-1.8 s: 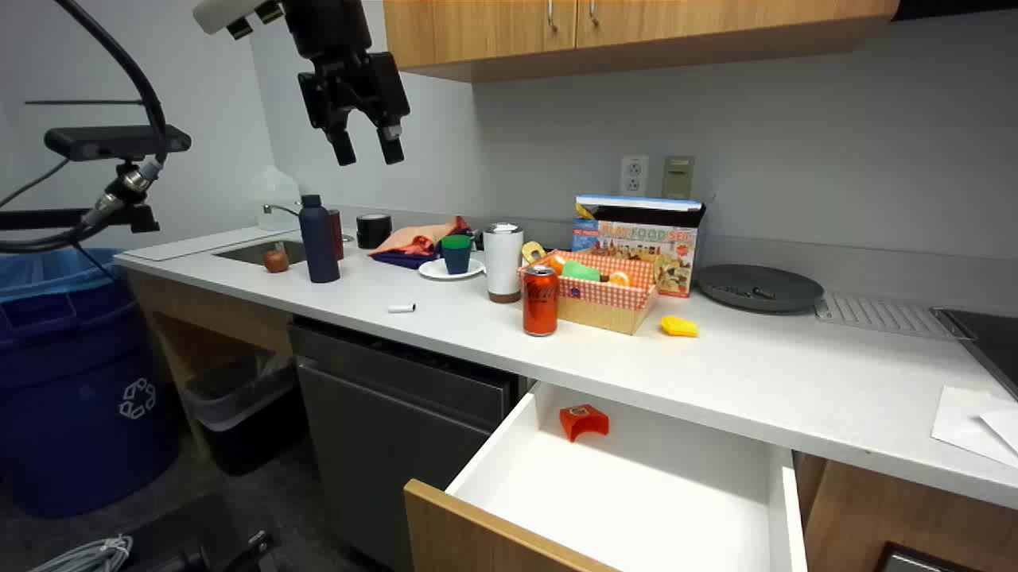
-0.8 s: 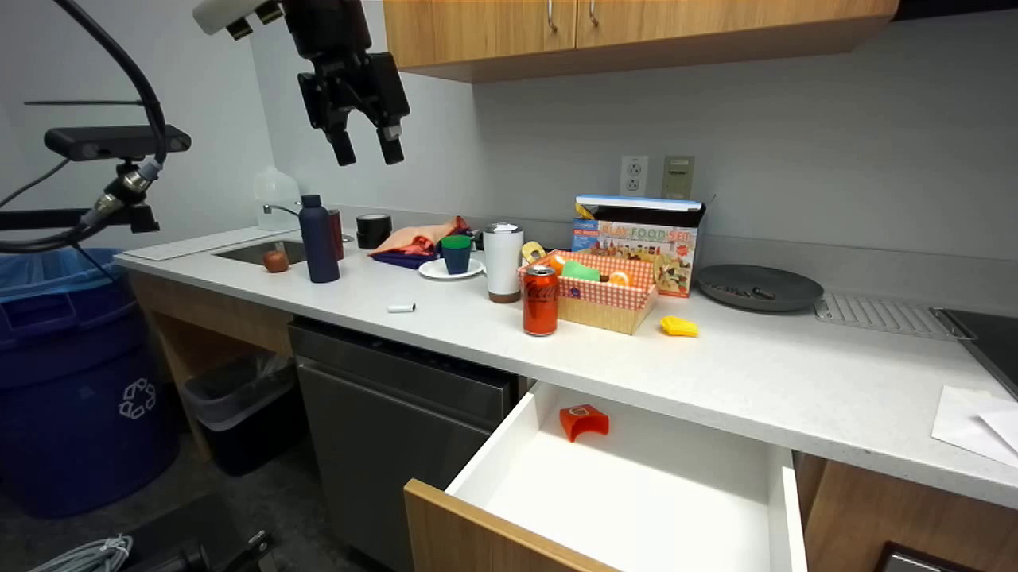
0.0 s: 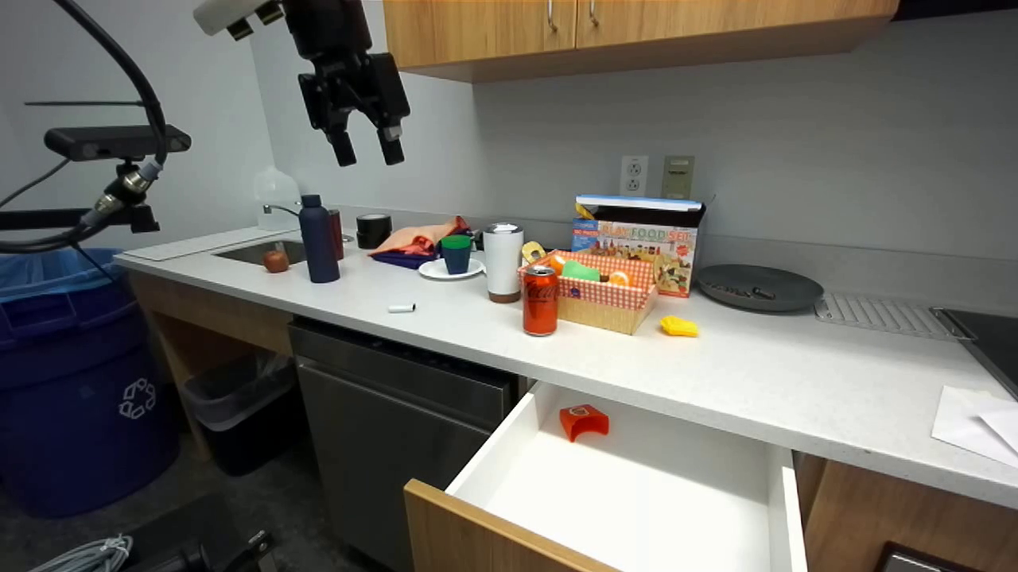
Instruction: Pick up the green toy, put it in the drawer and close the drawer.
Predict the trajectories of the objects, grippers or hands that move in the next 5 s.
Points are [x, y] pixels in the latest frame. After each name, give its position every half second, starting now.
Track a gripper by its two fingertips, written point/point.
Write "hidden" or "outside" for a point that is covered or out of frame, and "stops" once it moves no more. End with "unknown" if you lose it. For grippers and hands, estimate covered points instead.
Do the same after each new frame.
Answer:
green plush pear toy: [582, 278] [582, 278] [582, 278] [582, 278] [582, 278] [582, 278] [582, 278] [584, 278] [586, 278] [590, 276] [598, 241]
gripper: [394, 163]/[351, 165] [451, 174]/[406, 173] [521, 193]/[476, 189] [553, 205]/[510, 201] [554, 208]/[511, 204] [569, 244]/[527, 238] [585, 272]/[545, 264] [604, 267]/[565, 260] [600, 280]/[567, 273] [601, 269]/[587, 266] [608, 231]/[602, 230]

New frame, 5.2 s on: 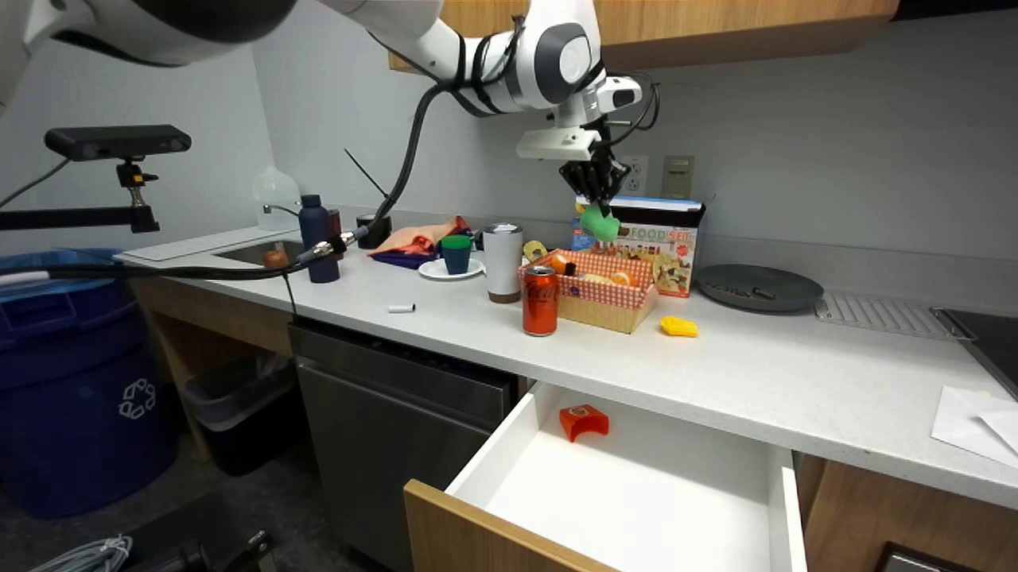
green plush pear toy: [600, 224] [577, 238] [568, 310] [576, 421] [574, 543] [574, 528] [573, 512] [572, 497] [570, 497] hidden hidden
gripper: [606, 216]/[601, 215] [584, 229]/[578, 228] [579, 302]/[574, 299] [586, 405]/[582, 401] [592, 410]/[576, 390] [597, 380]/[569, 354] [594, 379]/[567, 353] [571, 406]/[551, 382] [565, 494]/[549, 457] outside/[543, 549] outside

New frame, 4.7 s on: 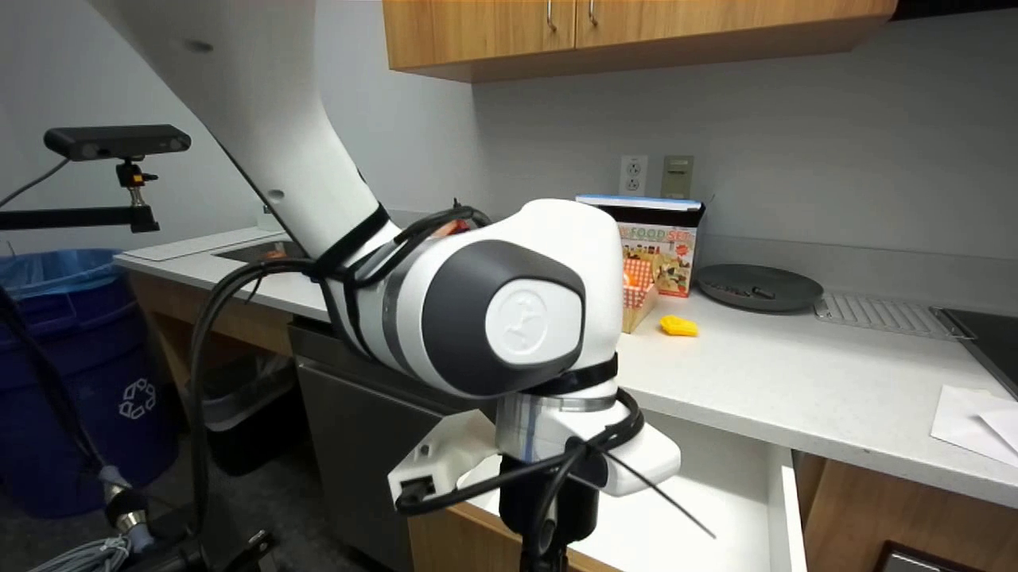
white drawer with wooden front: [611, 494] [613, 493] [619, 492] [645, 485] [660, 468] [663, 458] stops
gripper: outside outside outside/[592, 569] [619, 568]/[623, 504] [643, 502]/[642, 451] [647, 497]/[645, 447] [613, 491]/[611, 443] [580, 420]/[571, 380] [549, 368]/[540, 332] [536, 370]/[521, 330] [534, 370]/[520, 330]

